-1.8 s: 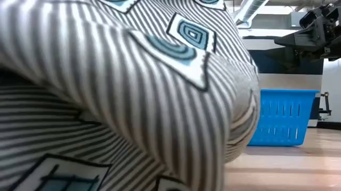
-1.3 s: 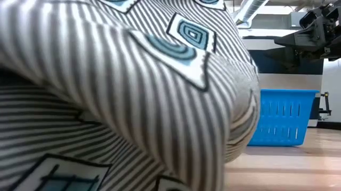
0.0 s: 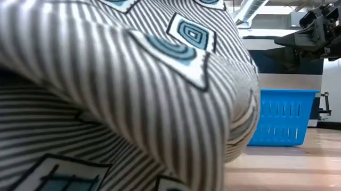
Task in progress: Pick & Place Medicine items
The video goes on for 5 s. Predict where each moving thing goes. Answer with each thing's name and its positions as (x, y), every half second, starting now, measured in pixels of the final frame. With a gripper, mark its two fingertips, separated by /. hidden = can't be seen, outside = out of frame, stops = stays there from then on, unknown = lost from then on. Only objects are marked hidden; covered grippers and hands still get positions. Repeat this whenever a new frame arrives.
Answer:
robot's left gripper: (90, 41)/(82, 35) (90, 40)/(83, 35) (93, 44)/(87, 38) (94, 53)/(89, 46) (95, 50)/(90, 43) stops
robot's right gripper: (273, 44)/(264, 54) (273, 44)/(264, 54) (273, 44)/(264, 55) (273, 44)/(264, 54) (273, 35)/(264, 47) (273, 29)/(264, 43) (273, 29)/(264, 45) (273, 29)/(264, 45) (283, 22)/(270, 45) (290, 36)/(276, 57) (302, 27)/(283, 50)

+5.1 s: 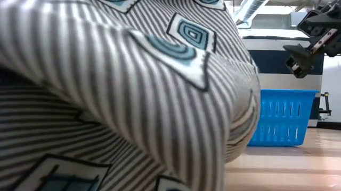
robot's left gripper: (95, 51)/(90, 43) (97, 47)/(94, 37) (97, 46)/(93, 35) (94, 24)/(88, 12) outside outside outside outside outside outside outside
robot's right gripper: (305, 25)/(284, 49) (302, 11)/(281, 38) outside/(294, 24) outside/(307, 5) outside outside outside outside outside outside outside

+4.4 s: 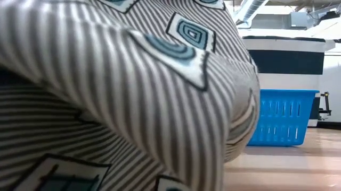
striped patterned cloth gown: (124, 94) (124, 94) (124, 94) (123, 94) (140, 94) (153, 96) (150, 97) (100, 87) (92, 73) (110, 52) (132, 29)
robot's right gripper: outside outside outside (126, 38)/(113, 50) (129, 95)/(114, 101) (123, 96)/(111, 100) (106, 73)/(105, 73) (104, 14)/(104, 14) outside outside outside

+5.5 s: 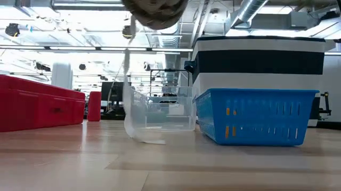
striped patterned cloth gown: (153, 6) (177, 4) (200, 2) (220, 2) (230, 11) (242, 24) hidden hidden hidden hidden hidden
robot's right gripper: outside outside outside outside outside (242, 9)/(242, 9) (244, 54)/(244, 54) (248, 75)/(248, 74) (249, 60)/(253, 57) (238, 0)/(243, 9) outside

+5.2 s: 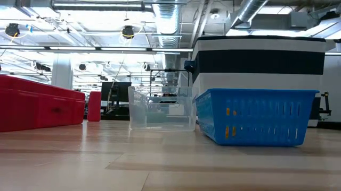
robot's left gripper: outside outside outside (109, 39)/(110, 37) (101, 67)/(103, 66) (96, 83)/(98, 83) (98, 87)/(100, 87) (95, 88)/(97, 90) (95, 93)/(98, 95) (95, 93)/(98, 95) (96, 88)/(99, 89)

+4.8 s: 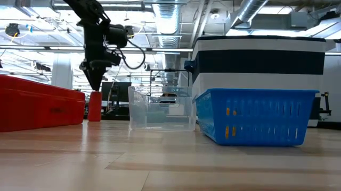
small red rectangular case: (95, 107) (95, 107) (95, 107) (95, 107) (95, 107) (94, 107) (93, 107) (93, 107) (122, 68) (157, 58) (155, 88)
robot's left gripper: (94, 89)/(97, 90) (99, 88)/(103, 90) (99, 93)/(102, 96) (97, 93)/(100, 96) (98, 91)/(101, 94) (98, 90)/(102, 92) (92, 98)/(96, 101) (95, 97)/(96, 98) (119, 58)/(119, 58) (149, 51)/(149, 51) (152, 82)/(152, 82)

